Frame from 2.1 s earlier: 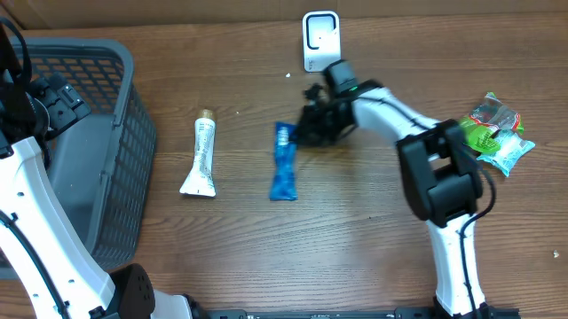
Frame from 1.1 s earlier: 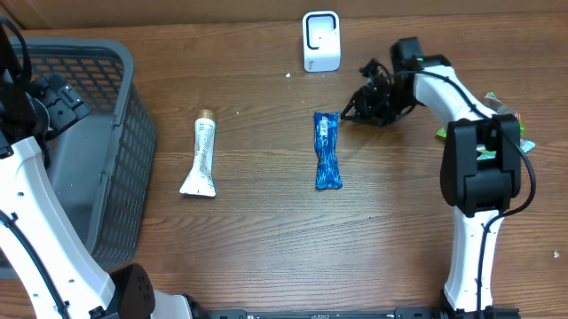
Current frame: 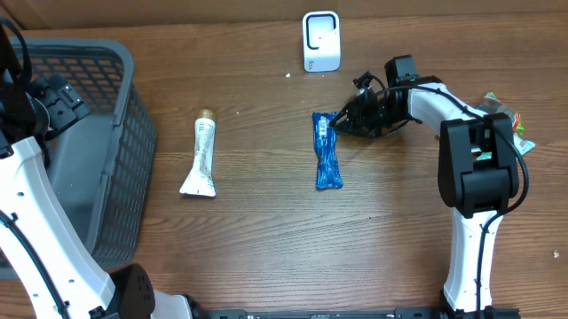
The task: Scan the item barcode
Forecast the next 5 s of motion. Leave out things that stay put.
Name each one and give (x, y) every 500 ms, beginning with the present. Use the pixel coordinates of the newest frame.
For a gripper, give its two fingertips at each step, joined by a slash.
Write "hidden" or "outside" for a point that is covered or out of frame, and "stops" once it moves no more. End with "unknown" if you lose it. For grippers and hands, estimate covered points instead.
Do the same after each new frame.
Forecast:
blue snack wrapper: (328, 152) (325, 152) (327, 138) (336, 109) (347, 104) (370, 77) (397, 49) hidden (349, 30) (342, 35) (342, 34)
robot's right gripper: (330, 126)/(335, 129) (324, 133)/(324, 133) (326, 121)/(326, 121) (338, 100)/(338, 100) (346, 96)/(346, 96) (363, 56)/(363, 56) (375, 1)/(375, 1) outside (342, 11)/(342, 11) (334, 18)/(334, 18) (334, 18)/(334, 18)

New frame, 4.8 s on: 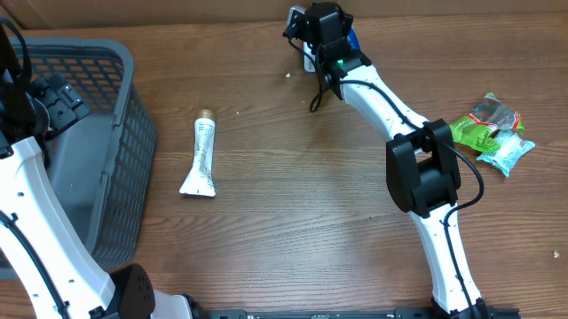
blue snack wrapper: (342, 34) (342, 34) (346, 61) (350, 88) (380, 117) (460, 142) (483, 153) (492, 160) (501, 167) stops
robot's right gripper: (334, 18)/(334, 18) (334, 18)/(334, 18) (336, 28)/(336, 28) (361, 41)/(361, 41) (392, 84)/(392, 84) (473, 119)/(474, 119) (508, 127)/(508, 127) (519, 114)/(533, 148) (486, 62)/(514, 96) (298, 80)/(335, 80) (206, 138)/(239, 126)

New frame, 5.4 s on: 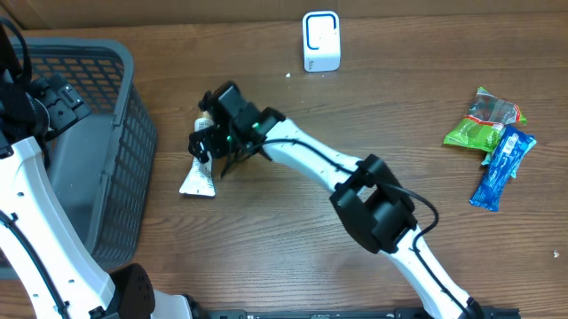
white tube with gold cap: (201, 155) (234, 145) (276, 135) (315, 127) (319, 126) (319, 126) (319, 126) (319, 126) (317, 126) (314, 128) (304, 132)
robot's right gripper: (192, 151)/(222, 138) (213, 159)/(224, 154) (296, 143)/(305, 141) (320, 110)/(330, 111) (315, 101)/(317, 101) (317, 113)/(318, 113) (330, 106)/(330, 106) (309, 116)/(309, 116) (320, 114)/(320, 114) (329, 109)/(329, 109) (303, 124)/(303, 124)

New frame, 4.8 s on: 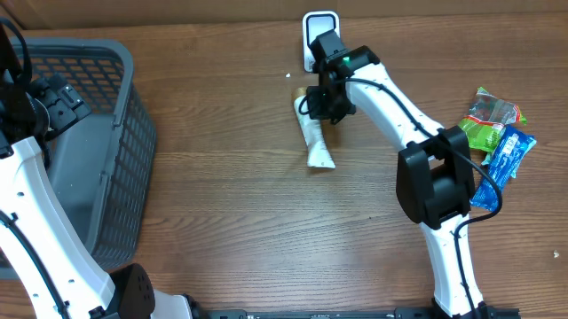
white tube with gold cap: (311, 129) (294, 136) (294, 136) (304, 134) (317, 125) (320, 124) (320, 124) (326, 115) (334, 105) (341, 78) (350, 26)
robot's right gripper: (318, 116)/(318, 116) (299, 128)/(299, 128) (282, 126)/(282, 126) (284, 145)/(284, 145) (290, 138)/(295, 140) (306, 112)/(328, 96) (310, 123)/(328, 101) (313, 125)/(320, 117) (319, 125)/(321, 123) (342, 60)/(346, 58) outside

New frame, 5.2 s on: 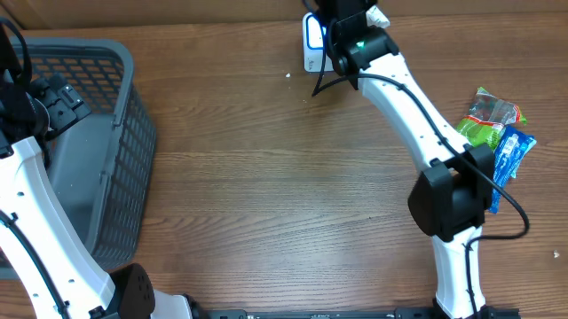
blue snack wrapper: (502, 168) (502, 169) (502, 169) (502, 169) (502, 169) (502, 169) (502, 170) (501, 172) (500, 181) stops
white tube with gold cap: (353, 5) (342, 13) (345, 21) (344, 23) (335, 34) (345, 52) (412, 86) (495, 135) (497, 144) stops
robot's right gripper: outside (334, 6)/(336, 3) (342, 21)/(344, 17) (344, 22)/(346, 18) (332, 37)/(334, 34) (320, 40)/(323, 36) (439, 65)/(445, 67) (497, 136)/(500, 140) (502, 127)/(521, 154) (487, 97)/(516, 127) (416, 143)/(468, 151)

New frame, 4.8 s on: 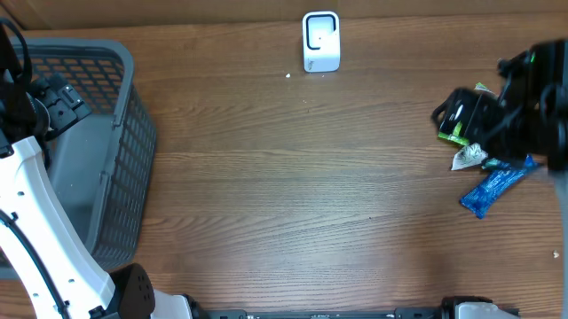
robot's left gripper: (13, 147)/(68, 108) (13, 147)/(68, 108) (13, 147)/(68, 108) (12, 147)/(68, 108) (12, 147)/(68, 108) (12, 147)/(68, 108) (12, 147)/(68, 108) (12, 147)/(68, 108) (10, 139)/(68, 103) (105, 143)/(157, 126) (139, 174)/(187, 165)
robot's right gripper: (429, 120)/(477, 138) (424, 176)/(478, 183) (411, 195)/(458, 197) (437, 148)/(500, 137) (433, 170)/(495, 157) (409, 183)/(460, 170) (404, 188)/(453, 174) stops

